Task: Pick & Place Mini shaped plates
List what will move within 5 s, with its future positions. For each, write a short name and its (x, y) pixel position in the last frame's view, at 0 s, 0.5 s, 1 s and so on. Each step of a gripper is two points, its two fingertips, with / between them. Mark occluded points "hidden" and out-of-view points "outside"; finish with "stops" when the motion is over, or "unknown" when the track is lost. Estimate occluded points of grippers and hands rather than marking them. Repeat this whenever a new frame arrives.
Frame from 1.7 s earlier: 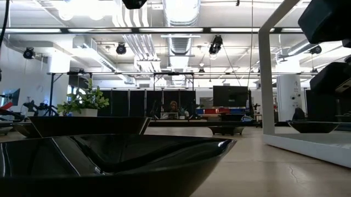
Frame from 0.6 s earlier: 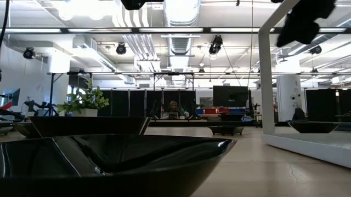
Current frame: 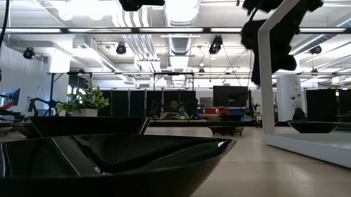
small black footed dish: (226, 131) (226, 131) (226, 131) (226, 131) (226, 131) (233, 106) (306, 80) hidden hidden hidden hidden
robot's left gripper: (162, 3)/outside (162, 4)/outside (162, 5)/(162, 0) (161, 7)/(161, 2) (161, 7)/(161, 3) (160, 8)/(161, 3) stops
robot's right gripper: (253, 83)/(255, 85) (239, 108)/(242, 110) (231, 118)/(234, 120) (231, 127)/(233, 129) (232, 127)/(232, 127) (240, 99)/(240, 99) (311, 72)/(311, 72) outside outside outside outside

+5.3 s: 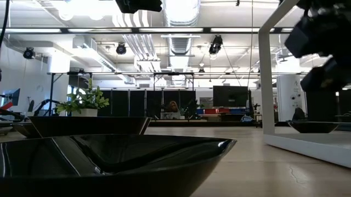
black square mini plate: (125, 126) (125, 126) (125, 126) (125, 126) (125, 126) (125, 126) (125, 126) (126, 126) (133, 112) (165, 69) (178, 56)
robot's left gripper: (159, 9)/(160, 5) (159, 9)/(160, 5) (159, 9)/(160, 5) (150, 21)/(150, 17) (126, 71)/(125, 69) (115, 108)/(115, 106) (109, 118)/(110, 116) (109, 126)/(110, 124) (119, 119)/(119, 119) (156, 70)/(157, 70) (165, 53)/(165, 53)
robot's right gripper: outside (294, 59)/(293, 64) (282, 79)/(284, 81) (270, 85)/(272, 86) (269, 84)/(272, 86) (269, 84)/(271, 86) (269, 84)/(271, 86) (269, 84)/(271, 86) (267, 83)/(269, 85) (235, 45)/(235, 48) (220, 25)/(220, 29)

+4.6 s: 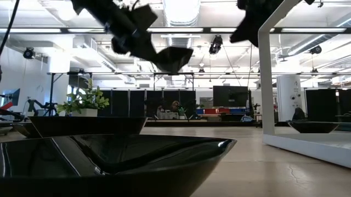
black square mini plate: (173, 59) (179, 55) (185, 52) (190, 48) (191, 47) (191, 45) (191, 45) (192, 44) (210, 39) (238, 32) (267, 24)
robot's left gripper: (160, 61)/(160, 61) (167, 53)/(167, 53) (178, 50)/(178, 50) (179, 50)/(179, 50) (180, 46)/(180, 46) (180, 47)/(180, 47) (180, 46)/(181, 46) (182, 46)/(186, 46) (181, 41)/(186, 40) (179, 36)/(184, 35) (172, 20)/(176, 17)
robot's right gripper: (230, 38)/(230, 40) (217, 22)/(217, 27) (206, 36)/(207, 38) (207, 37)/(207, 39) (207, 38)/(208, 40) (208, 39)/(208, 40) (207, 39)/(207, 39) (207, 39)/(207, 39) (211, 45)/(211, 45) (218, 50)/(218, 50) (268, 30)/(268, 30)

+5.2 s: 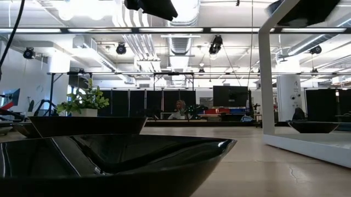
black square mini plate: (292, 13) (338, 11) hidden hidden hidden hidden hidden hidden hidden hidden hidden
robot's left gripper: (170, 18)/(175, 16) (170, 19)/(175, 16) (170, 19)/(175, 16) (170, 19)/(175, 16) (170, 19)/(175, 17) (170, 19)/(175, 17) (170, 19)/(175, 17) (170, 19)/(175, 17) (171, 19)/(175, 17) (165, 27)/(169, 24) (136, 48)/(139, 46)
robot's right gripper: (302, 13)/(302, 13) outside outside outside outside outside outside outside outside outside outside

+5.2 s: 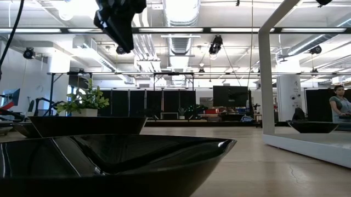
black oval mini plate: (39, 130) (39, 130) (39, 130) (39, 130) (39, 130) (39, 130) (40, 130) (47, 125) (69, 108) (121, 89) (176, 91)
robot's left gripper: (127, 51)/(131, 49) (108, 62)/(109, 57) (86, 89)/(82, 82) (61, 108)/(66, 107) (64, 119)/(72, 118) (61, 125)/(69, 124) (57, 128)/(63, 127) (59, 127)/(59, 127) (82, 99)/(82, 99) (130, 78)/(130, 78) (178, 85)/(178, 85)
robot's right gripper: outside (273, 1)/(273, 4) (273, 1)/(274, 4) (273, 1)/(274, 4) (273, 1)/(273, 4) (273, 1)/(273, 4) (273, 1)/(273, 4) (272, 1)/(273, 4) stops

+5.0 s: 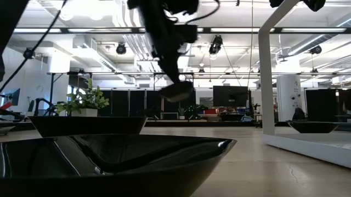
black oval mini plate: (176, 91) (196, 108) (199, 122) (200, 125) stops
robot's left gripper: (178, 85)/(178, 85) (198, 102)/(198, 102) (200, 118)/(200, 118) (200, 119)/(200, 119) (202, 113)/(203, 114) (201, 75)/(202, 75) (183, 22)/(185, 20) (156, 8)/(159, 6) (139, 10)/(142, 8) stops
robot's right gripper: (271, 3)/(271, 6) (271, 3)/(271, 6) (271, 4)/(271, 6) (271, 3)/(271, 6) (271, 3)/(271, 5) (271, 3)/(271, 5) (269, 4)/(270, 7) (257, 10)/(258, 12) (241, 34)/(242, 36) (227, 68)/(227, 69) (220, 90)/(221, 91)

